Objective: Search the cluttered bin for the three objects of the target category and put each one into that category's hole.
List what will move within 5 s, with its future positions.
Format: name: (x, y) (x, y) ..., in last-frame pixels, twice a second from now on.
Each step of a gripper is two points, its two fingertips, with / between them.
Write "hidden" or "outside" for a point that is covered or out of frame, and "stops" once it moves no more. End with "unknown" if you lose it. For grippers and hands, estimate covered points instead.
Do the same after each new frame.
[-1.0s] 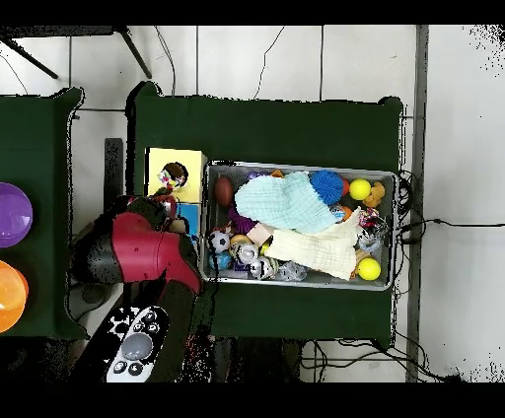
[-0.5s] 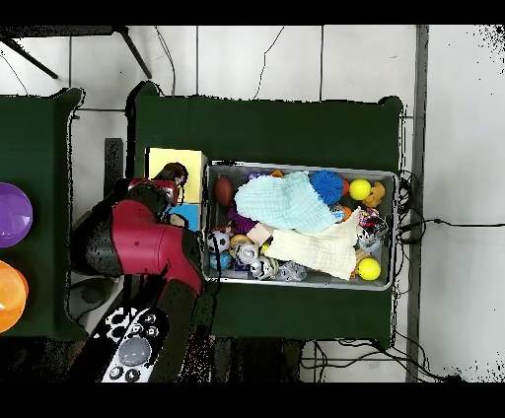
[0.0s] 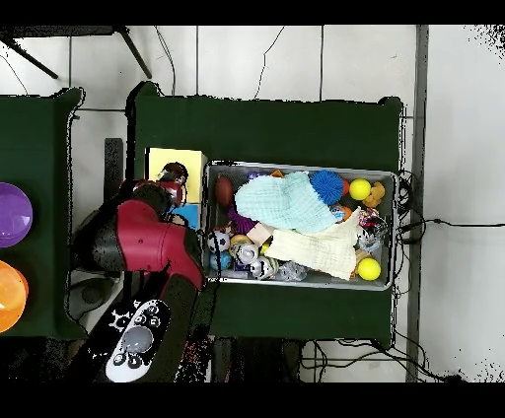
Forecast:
gripper: (176, 171)/(176, 171) (181, 177)/(181, 177) (183, 177)/(183, 177) (182, 171)/(182, 171) (179, 171)/(179, 171) (177, 172)/(177, 172) (183, 182)/(183, 182) (188, 193)/(188, 193) (211, 201)/(211, 201) (237, 216)/(237, 216) (275, 221)/(275, 221)

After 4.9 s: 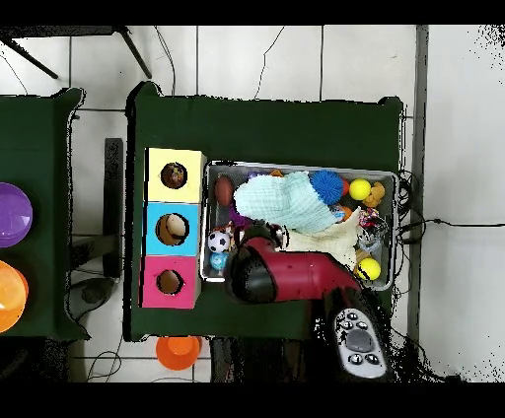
gripper: (271, 221)/(271, 221) (322, 233)/(322, 233) (339, 244)/(339, 244) (326, 232)/(326, 232) (325, 225)/(325, 225) (332, 219)/(332, 219) (335, 210)/(335, 210) (340, 202)/(340, 202) (350, 200)/(350, 200) (352, 204)/(352, 204) (353, 218)/(353, 218)

